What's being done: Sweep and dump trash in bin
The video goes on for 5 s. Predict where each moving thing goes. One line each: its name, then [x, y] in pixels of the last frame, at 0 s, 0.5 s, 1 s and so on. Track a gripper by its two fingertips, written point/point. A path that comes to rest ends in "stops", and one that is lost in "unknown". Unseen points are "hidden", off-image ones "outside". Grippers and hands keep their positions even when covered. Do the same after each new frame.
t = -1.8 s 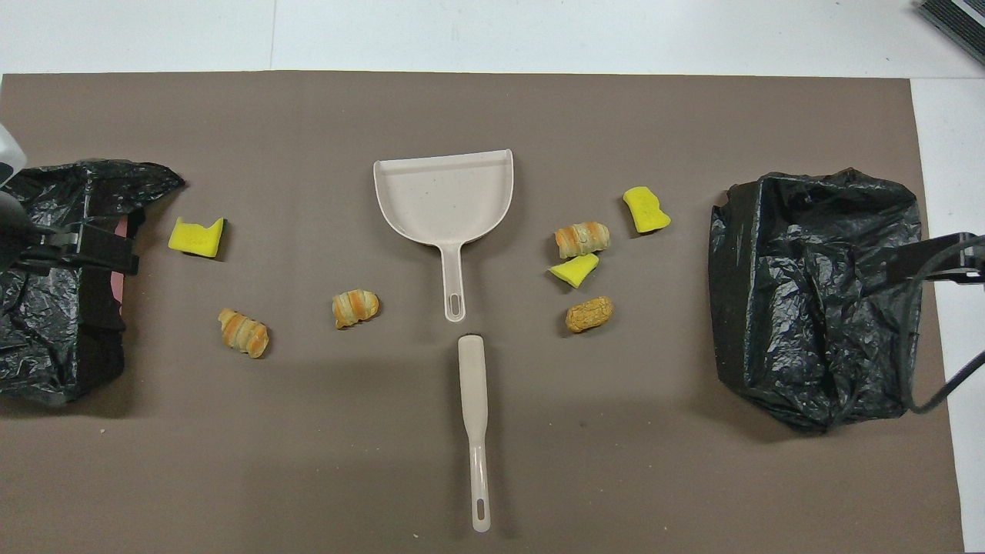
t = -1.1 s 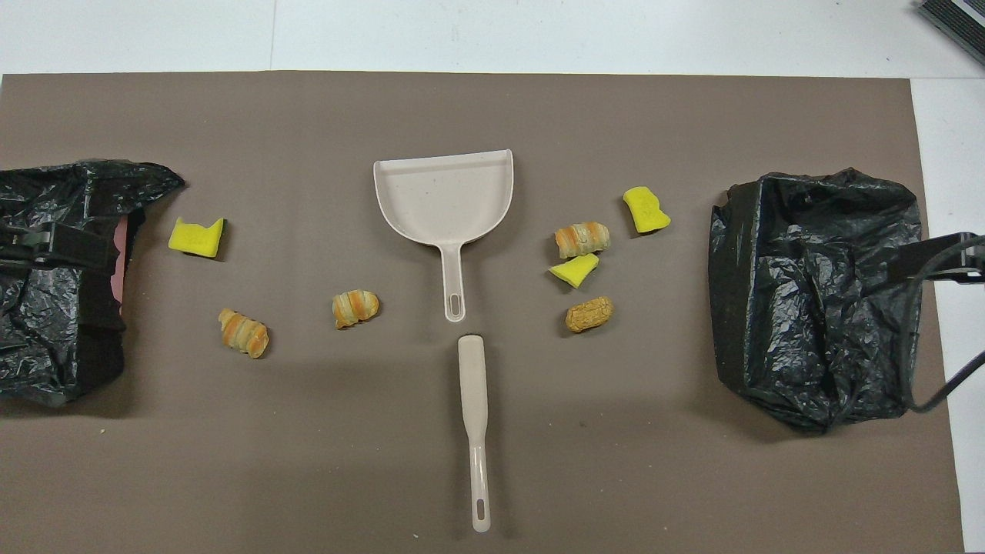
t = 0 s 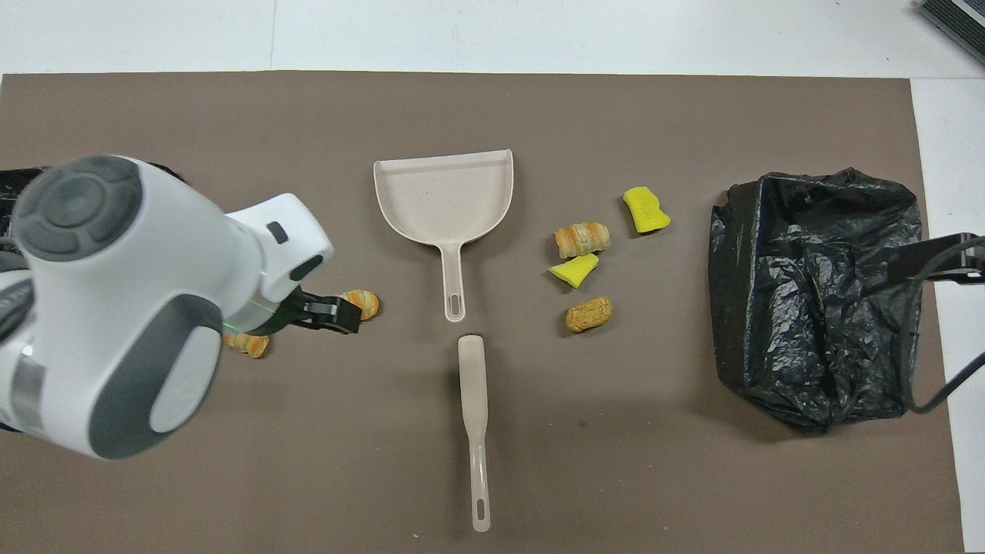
beige hand brush: [474, 432] [474, 432] [474, 432] [474, 432] [467, 435] [436, 434] [347, 391] [251, 332] [175, 286] [136, 275] [178, 298]
notched yellow sponge piece: hidden [195, 237] [195, 237] [195, 237] [195, 237] [195, 237] [195, 237] hidden [195, 237] [195, 237] [244, 261]
robot's left gripper: [343, 323]/[272, 313] [455, 392]/[387, 384] [498, 454]/[439, 450] [498, 461]/[446, 457] [477, 455]/[461, 455] [452, 462]/[436, 466] [368, 417]/[352, 426] [276, 352]/[259, 360] [190, 309]/[173, 315] [141, 301]/[122, 301] [174, 318]/[158, 313]
robot's right gripper: outside/[896, 272] outside/[896, 273] outside/[896, 273] outside/[895, 273] outside/[897, 276] [977, 288]/[887, 281] [874, 269]/[789, 268] [678, 260]/[607, 254] [533, 278]/[472, 270] [474, 271]/[418, 264] [473, 268]/[421, 268]

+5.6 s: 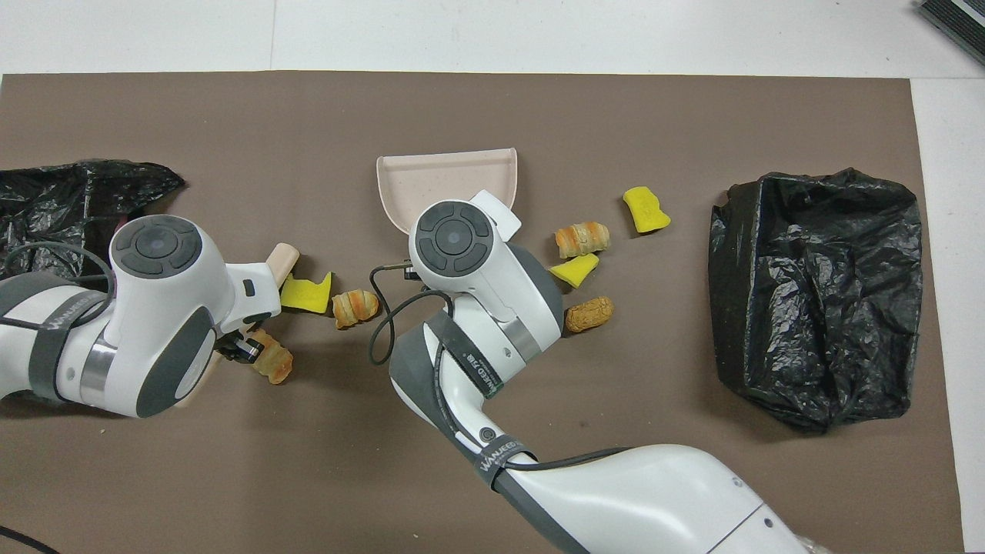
beige dustpan: [448, 212] [480, 214] [481, 262] [469, 291] [464, 300] [463, 300] [469, 305] [469, 325] [465, 343] [468, 341] [477, 335]
beige hand brush: [236, 326] [189, 329] [210, 343] [259, 354] [330, 361] [400, 367] [389, 394] [354, 427] [362, 421] [401, 415] [391, 389]
notched yellow sponge piece: [306, 292] [306, 292] [308, 292] [314, 290] [364, 289] [435, 286] [464, 288] [462, 306] [459, 323] [462, 323] [472, 313]
striped bread roll: [269, 356] [269, 356] [276, 356] [300, 359] hidden hidden hidden hidden [371, 366] [440, 366] [452, 363]
striped bread roll: [355, 308] [355, 308] [356, 308] [357, 308] [399, 319] [448, 327] [468, 333] [468, 352] [467, 368] [476, 371] [488, 363]
robot's left gripper: [228, 350]/[213, 343] [188, 351]/[169, 348] [220, 375]/[203, 375] [268, 382]/[252, 383] [339, 380]/[324, 382] [426, 395]/[410, 395] [419, 401]/[404, 408] [370, 453]/[356, 465] [381, 438]/[366, 446] [410, 437]/[394, 436] [403, 412]/[387, 413]
robot's right gripper: [462, 271]/[444, 272] [533, 263]/[515, 272] [564, 285]/[557, 303] [536, 304]/[531, 323] [535, 308]/[530, 326] [537, 307]/[532, 326] [543, 304]/[539, 323] [544, 319]/[543, 339] [541, 333]/[541, 352] [544, 332]/[543, 351] [550, 330]/[549, 349]

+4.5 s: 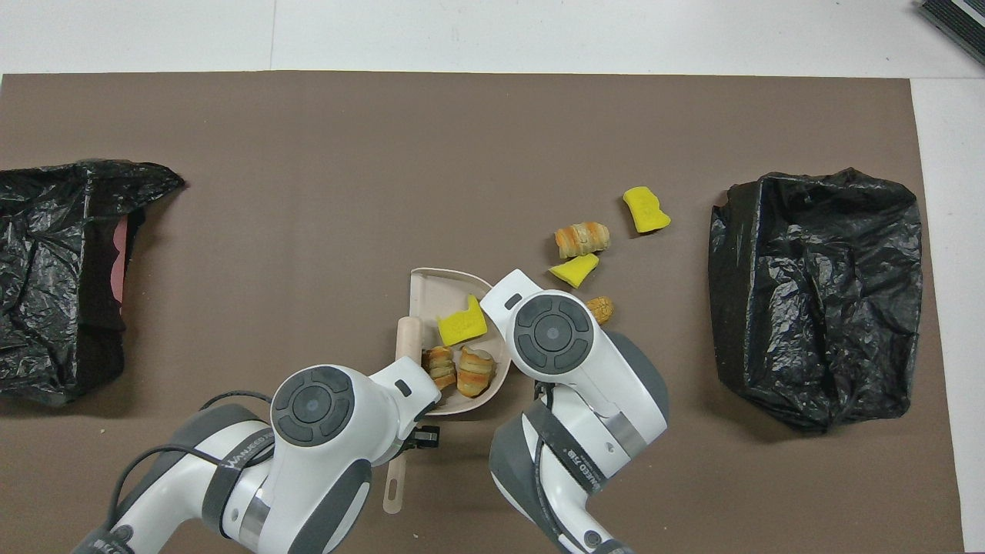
beige dustpan: [468, 342] [475, 336] [583, 293] [733, 275] [889, 307] [926, 336] [916, 337] [912, 339] [896, 348] [751, 292] [584, 219]
beige hand brush: [402, 415] [391, 390] [398, 395] [419, 412] [445, 429] stops
notched yellow sponge piece: [462, 323] [471, 314] [579, 274] [729, 258] [878, 284] [884, 306] [835, 308] [807, 313] [801, 302] [808, 295] [811, 294]
striped bread roll: [440, 366] [451, 363] [546, 322] [687, 307] [836, 337] [835, 359] [778, 351] [779, 349] [779, 349] [779, 349] hidden
striped bread roll: [476, 371] [486, 363] [585, 331] [729, 320] [883, 346] [882, 363] [813, 356] [808, 356] hidden hidden [808, 356]
robot's left gripper: [409, 437]/[393, 436] [405, 414]/[389, 414] [372, 392]/[356, 395] [450, 443]/[433, 446] [452, 440]/[433, 444] [453, 370]/[398, 390] [368, 292]/[307, 312] [246, 263]/[178, 274] [145, 271]/[66, 275] stops
robot's right gripper: [544, 332]/[543, 351] [549, 330]/[548, 349] [629, 307]/[624, 327] [842, 293]/[835, 316] outside outside outside outside outside [862, 350]/[848, 374] [632, 300]/[609, 308]

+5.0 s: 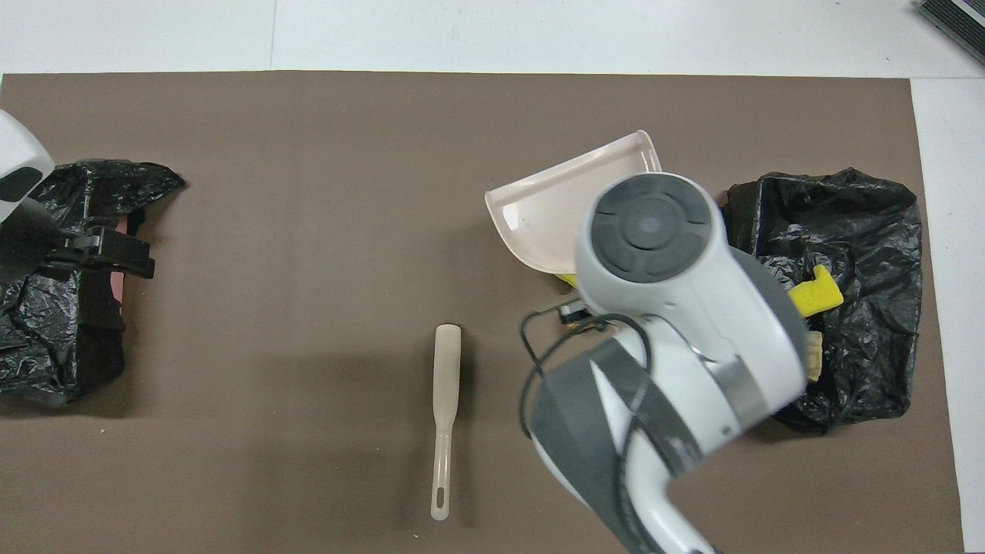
beige dustpan: [585, 220] [478, 171] [457, 182] [442, 191] [442, 191] [442, 191] [442, 191] [442, 192] [424, 178] [366, 157] [358, 198]
beige hand brush: [445, 422] [445, 422] [445, 422] [445, 422] [445, 422] hidden [445, 422] [445, 421] [458, 415] [548, 366] [662, 257]
robot's left gripper: [143, 267]/[62, 270] [151, 264]/[70, 266] [159, 266]/[80, 267] [210, 251]/[135, 247] [305, 221]/[239, 216] [405, 218]/[346, 219] [460, 241]/[403, 240] [451, 248]/[418, 249] [426, 237]/[408, 237] [341, 224]/[322, 219] [293, 256]/[278, 242]
robot's right gripper: [635, 302]/[612, 309] [484, 237]/[464, 236] [455, 250]/[437, 249] [456, 247]/[420, 246] [462, 286]/[400, 286] [466, 414]/[404, 421] [472, 457]/[414, 464] [462, 460]/[429, 465] [469, 454]/[452, 456] [560, 411]/[542, 413] [683, 283]/[666, 287]

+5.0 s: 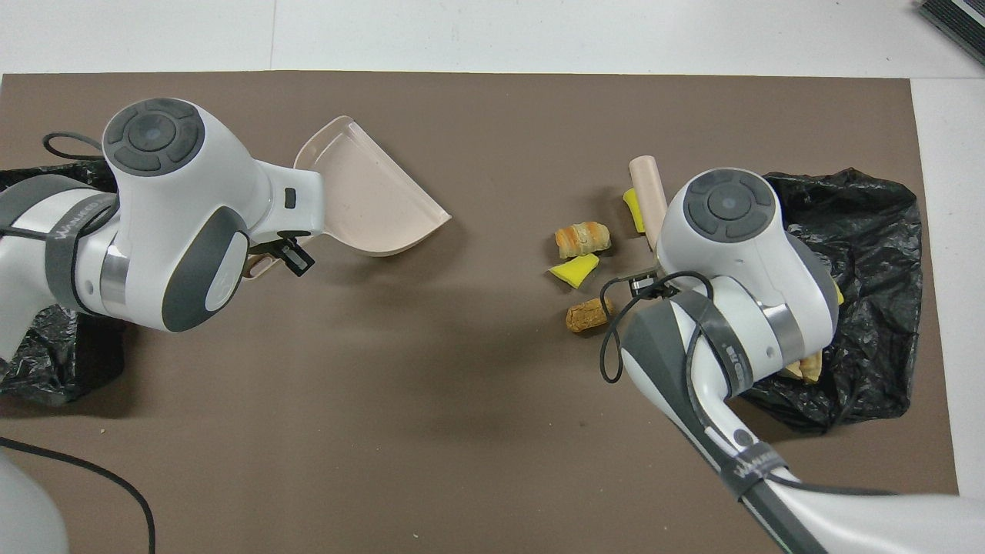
beige dustpan: [357, 197] [397, 271] [432, 290] [459, 303] [460, 301] [436, 278] [380, 240] [287, 232] [183, 250] [58, 271] [26, 268]
beige hand brush: [662, 257] [653, 254] [577, 279] [525, 296] [566, 288] [598, 313] [534, 372] [479, 422] stops
striped bread roll: [582, 239] [582, 239] [519, 266] [465, 287] [449, 287] [424, 266] [370, 229] [280, 219] [183, 233] [57, 254] hidden
curved yellow sponge piece: [645, 209] [642, 212] [560, 240] [498, 264] [498, 270] [473, 249] [418, 211] [323, 202] [223, 218] [97, 240] [41, 239]
yellow sponge wedge: [574, 269] [574, 269] [538, 289] [506, 305] [493, 311] [469, 289] [415, 253] [324, 247] [224, 269] [100, 294] hidden
brown nugget: [588, 314] [588, 314] [543, 335] [508, 351] [503, 348] [479, 324] [425, 291] [325, 290] [217, 313] [88, 342] hidden
robot's left gripper: [293, 255]/[278, 241] [314, 306]/[306, 288] [350, 321]/[345, 302] [379, 336]/[374, 318] [383, 332]/[377, 314] [361, 314]/[355, 296] [294, 277]/[289, 259] [195, 267]/[192, 247] [84, 282]/[85, 260] outside outside
robot's right gripper: [683, 284]/[665, 288] [683, 275]/[667, 281] [616, 305]/[601, 311] [527, 336]/[512, 340] [585, 333]/[569, 336] [626, 355]/[610, 360] [556, 414]/[537, 416] [495, 466]/[478, 467] [490, 465]/[473, 466] [496, 461]/[460, 463] [517, 388]/[457, 386]

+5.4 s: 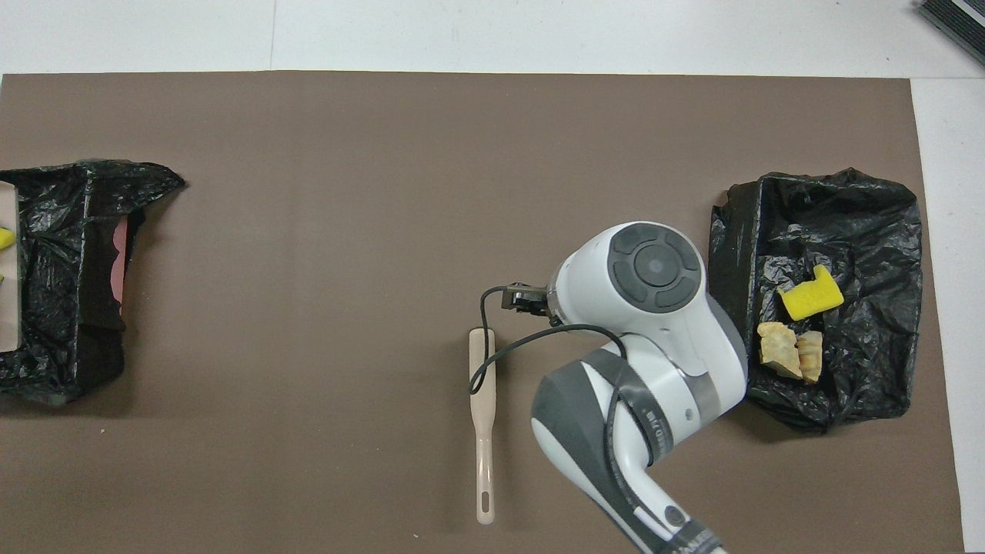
beige dustpan: [3, 266] hidden hidden hidden [39, 250] [151, 218] [292, 200] [393, 201] [459, 217] [485, 226] [488, 228]
curved yellow sponge piece: [2, 239] [12, 239] [24, 243] [28, 248] hidden [28, 248] hidden [28, 248] stops
yellow sponge wedge: hidden [3, 292] [22, 301] [23, 309] hidden [23, 309] hidden hidden [23, 309] stops
brown nugget: hidden [0, 326] [58, 312] [62, 309] [62, 309] [62, 309] hidden hidden [62, 309] stops
robot's left gripper: outside outside outside outside outside [95, 299]/[72, 289] [264, 285]/[240, 281] [395, 278]/[373, 277] [467, 278]/[448, 280] [499, 276]/[465, 278] [439, 224]/[379, 235]
robot's right gripper: [584, 313]/[523, 304] [702, 261]/[635, 247] [842, 261]/[761, 251] [969, 276]/[880, 270] outside/[909, 280] stops

